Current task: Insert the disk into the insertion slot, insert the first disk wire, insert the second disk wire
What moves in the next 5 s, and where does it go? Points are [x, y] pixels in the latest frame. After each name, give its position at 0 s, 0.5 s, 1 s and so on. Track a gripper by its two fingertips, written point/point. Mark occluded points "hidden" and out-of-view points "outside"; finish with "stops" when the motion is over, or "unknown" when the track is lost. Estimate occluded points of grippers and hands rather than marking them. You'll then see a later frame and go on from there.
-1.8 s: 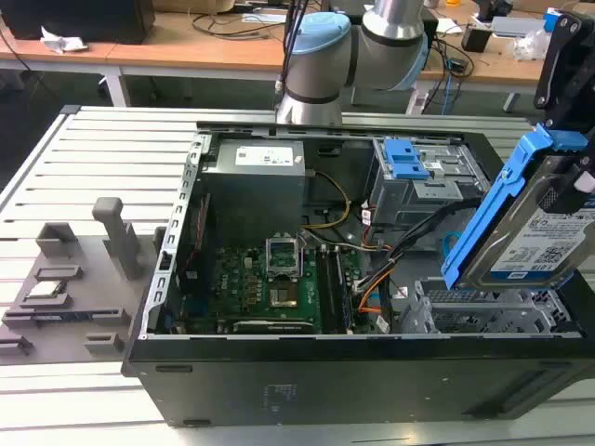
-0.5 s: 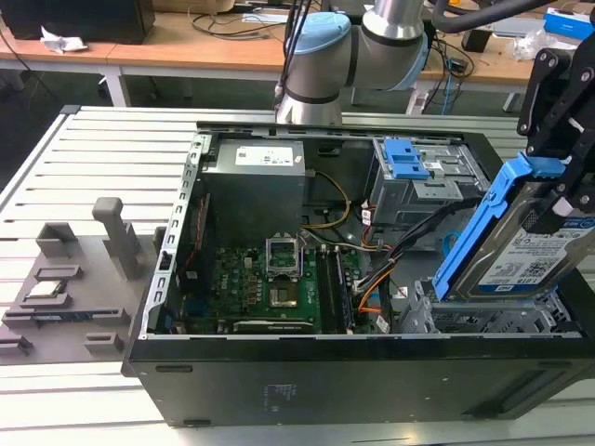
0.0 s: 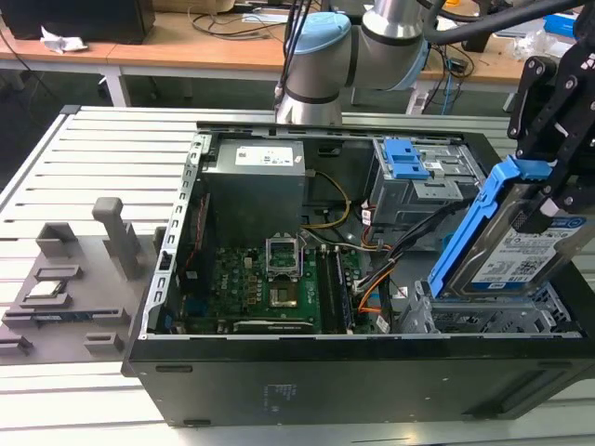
hard disk in blue caddy: [521, 235] [517, 236] [515, 239] [512, 243] [509, 247] [506, 252] [503, 256] [499, 260] [489, 274] [466, 303] [462, 308]
black Robotiq gripper: [519, 218]/[526, 229] [516, 220]/[523, 230] [513, 223]/[520, 233] [510, 227]/[517, 237] [507, 230]/[514, 241] [505, 234]/[511, 244] [502, 238]/[508, 248] [498, 242]/[505, 253] [494, 238]/[503, 255] [488, 226]/[505, 257] [488, 231]/[500, 254]

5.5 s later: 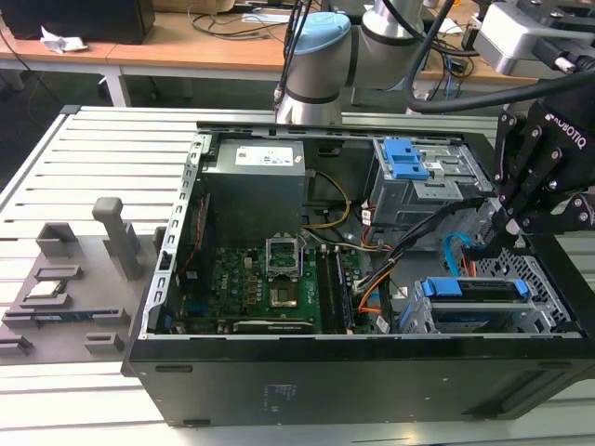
black Robotiq gripper: [490, 242]/[494, 249] [490, 242]/[494, 249] [494, 241]/[498, 248] [507, 237]/[511, 244] [501, 240]/[506, 248] [495, 243]/[500, 251] [490, 242]/[494, 249] [489, 242]/[492, 249] [488, 241]/[492, 250] [487, 235]/[495, 253] [486, 235]/[494, 255]

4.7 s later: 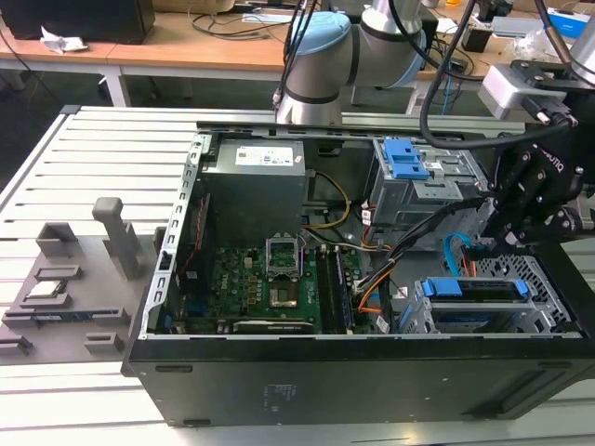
red and orange power cable with black connector: [475, 259] [475, 259] [475, 259] [475, 259] [476, 260] [478, 262] [480, 265] [483, 268] stops
black Robotiq gripper: [486, 233]/[496, 255] [485, 237]/[493, 255] [485, 240]/[491, 255] [484, 243]/[489, 255] [484, 248]/[488, 257] [486, 254]/[490, 263] [488, 261]/[492, 270] [490, 268]/[494, 277] [492, 275]/[496, 283] stops

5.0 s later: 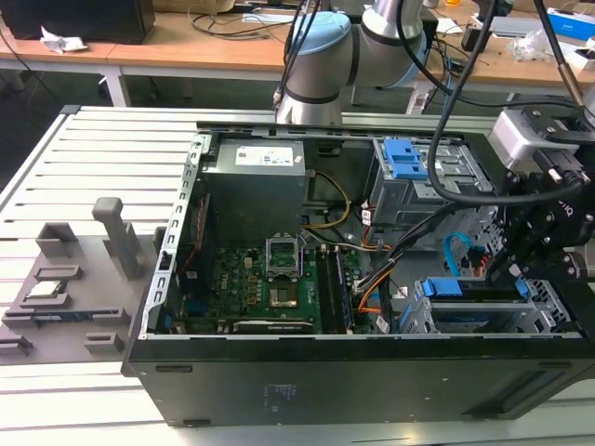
black Robotiq gripper: [491, 275]/[496, 283] [490, 276]/[495, 284] [490, 275]/[495, 285] [492, 274]/[498, 286] [493, 272]/[500, 287] [494, 271]/[502, 288] [496, 269]/[504, 289] [508, 252]/[514, 262] [515, 242]/[520, 250] [512, 237]/[522, 253] [510, 233]/[522, 254]

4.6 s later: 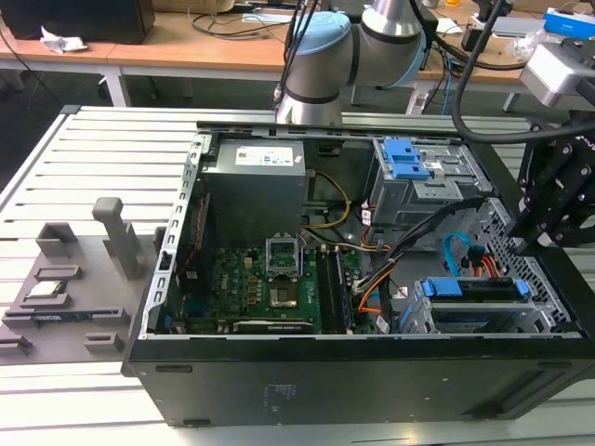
black Robotiq gripper: [511, 233]/[523, 255] [510, 233]/[522, 254] [499, 234]/[511, 255] [473, 238]/[483, 259] [462, 241]/[471, 260] [463, 250]/[468, 260] [467, 263]/[472, 272] [469, 271]/[474, 281] stops

